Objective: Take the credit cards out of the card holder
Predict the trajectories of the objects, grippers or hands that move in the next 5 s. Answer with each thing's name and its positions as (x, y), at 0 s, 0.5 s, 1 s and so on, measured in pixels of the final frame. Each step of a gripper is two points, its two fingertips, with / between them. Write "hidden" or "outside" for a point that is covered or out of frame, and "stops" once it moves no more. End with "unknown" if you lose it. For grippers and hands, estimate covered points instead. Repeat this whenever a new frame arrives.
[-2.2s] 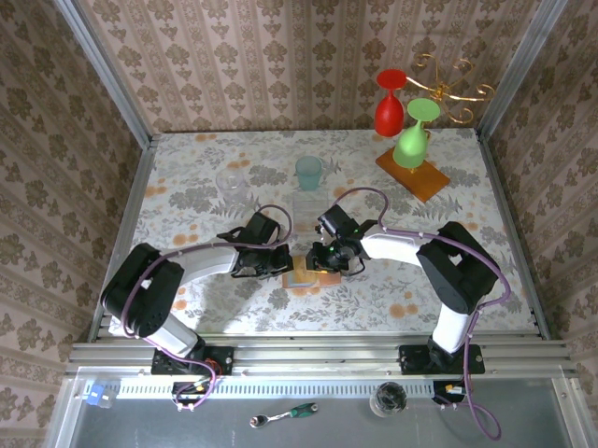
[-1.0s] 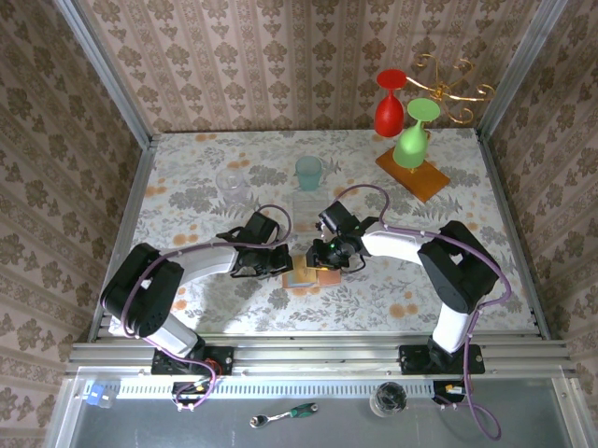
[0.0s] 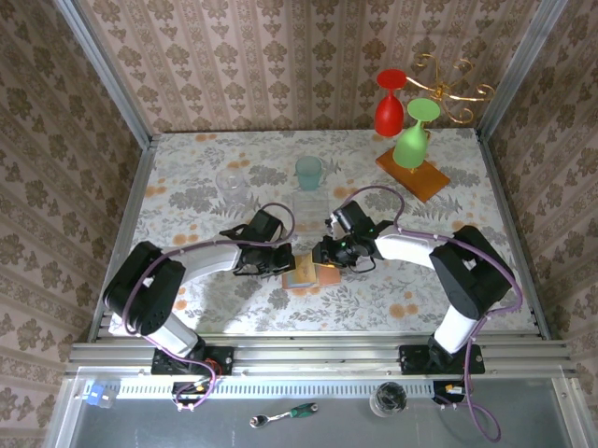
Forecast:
orange credit card: (306, 268) (306, 269) (306, 268) (307, 267) (315, 253) (320, 237) (316, 215) (313, 209) (314, 217) (315, 225) (315, 227)
robot's left gripper: (293, 268)/(294, 267) (292, 269)/(292, 269) (292, 268)/(293, 268) (292, 268)/(293, 268) (291, 267)/(292, 267) (283, 261)/(284, 261) (271, 262)/(272, 262) (264, 263)/(264, 263) (259, 262)/(260, 261) (259, 266)/(259, 265) (260, 268)/(261, 268)
robot's right gripper: (313, 260)/(320, 262) (309, 265)/(315, 267) (311, 265)/(313, 266) (317, 264)/(318, 264) (323, 259)/(324, 259) (325, 231)/(325, 230) (319, 209)/(319, 208) (315, 205)/(315, 205) (316, 213)/(316, 212) (315, 222)/(315, 221) (314, 226)/(314, 220)

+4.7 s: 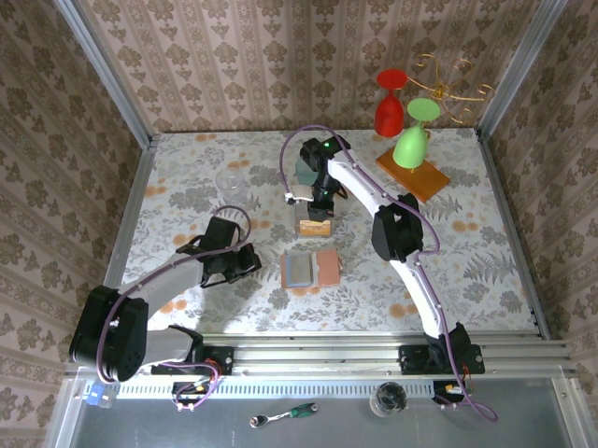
robot's left gripper: (259, 266)/(259, 266) (263, 266)/(264, 265) (277, 262)/(277, 262) (284, 263)/(285, 263) (282, 266)/(282, 266) stops
robot's right gripper: (314, 222)/(314, 222) (314, 223)/(315, 216) (313, 222)/(317, 215) (310, 229)/(317, 226) (300, 244)/(307, 244) (300, 252)/(309, 252) (295, 261)/(306, 262) (296, 265)/(306, 267) (298, 266)/(309, 267) (302, 268)/(312, 270) (307, 271)/(316, 272)

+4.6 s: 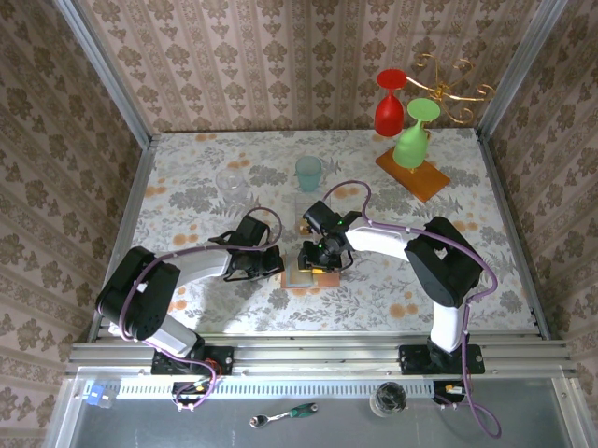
robot's left gripper: (282, 269)/(282, 269) (281, 270)/(281, 270) (288, 263)/(291, 261) (294, 267)/(295, 267) (294, 267)/(296, 267) (293, 267)/(297, 265) (293, 265)/(299, 263) (293, 259)/(299, 256) (294, 263)/(300, 260) stops

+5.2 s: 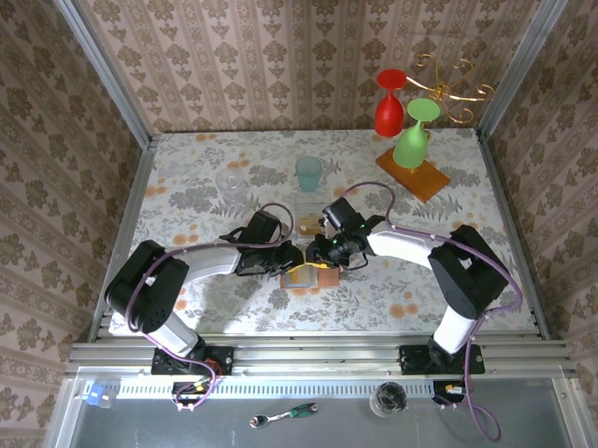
robot's left gripper: (300, 265)/(304, 263) (318, 261)/(325, 258) (325, 263)/(333, 259) (314, 250)/(322, 245) (291, 253)/(298, 249) (287, 267)/(289, 266) stops
robot's right gripper: (308, 261)/(314, 263) (332, 259)/(340, 260) (338, 260)/(346, 261) (332, 257)/(340, 259) (314, 256)/(322, 258) (304, 259)/(311, 260) (302, 265)/(309, 266) (302, 266)/(308, 268) (304, 268)/(310, 269) (308, 268)/(314, 269) (309, 266)/(315, 267)

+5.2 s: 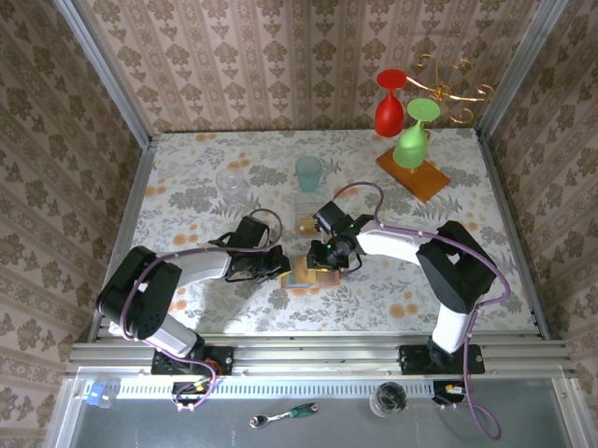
orange credit card: (306, 270) (306, 269) (306, 269) (306, 269) (306, 269) (306, 269) (306, 269) (306, 268) (313, 267) (318, 266) (320, 256)
robot's right gripper: (310, 266)/(316, 267) (311, 264)/(317, 265) (314, 267)/(320, 268) (312, 266)/(317, 267) (310, 267)/(316, 268) (312, 265)/(318, 266) (311, 266)/(316, 268) (313, 265)/(315, 266) (321, 263)/(322, 264) (323, 262)/(324, 263) (325, 253)/(326, 253)

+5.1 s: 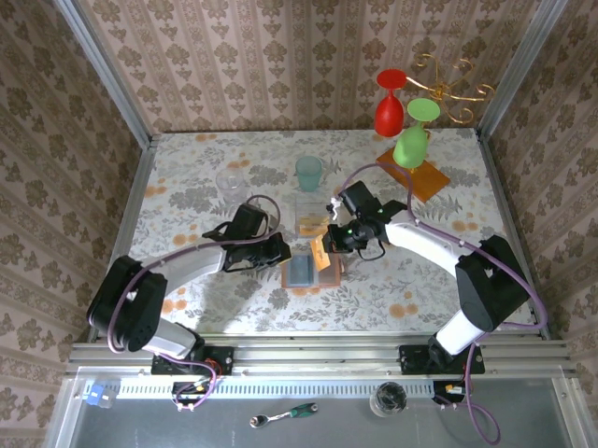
orange credit card: (320, 253) (323, 229) (324, 218) (320, 215) (318, 220) (316, 226) stops
robot's left gripper: (290, 256)/(291, 256) (277, 255)/(277, 255) (275, 256)/(276, 256) (273, 257)/(274, 257) (272, 258)/(273, 258) (271, 261)/(271, 260) (270, 260)/(271, 260) (274, 260)/(274, 260) (284, 266)/(284, 266) (284, 271)/(285, 271) (283, 273)/(284, 273)
robot's right gripper: (325, 248)/(326, 248) (328, 225)/(329, 225) (327, 212)/(327, 212) (318, 208)/(318, 207) (317, 216)/(317, 215) (316, 224)/(316, 222) (319, 215)/(320, 212) (314, 215)/(314, 213) (318, 227)/(320, 226) (310, 250)/(315, 250) (303, 260)/(310, 261)

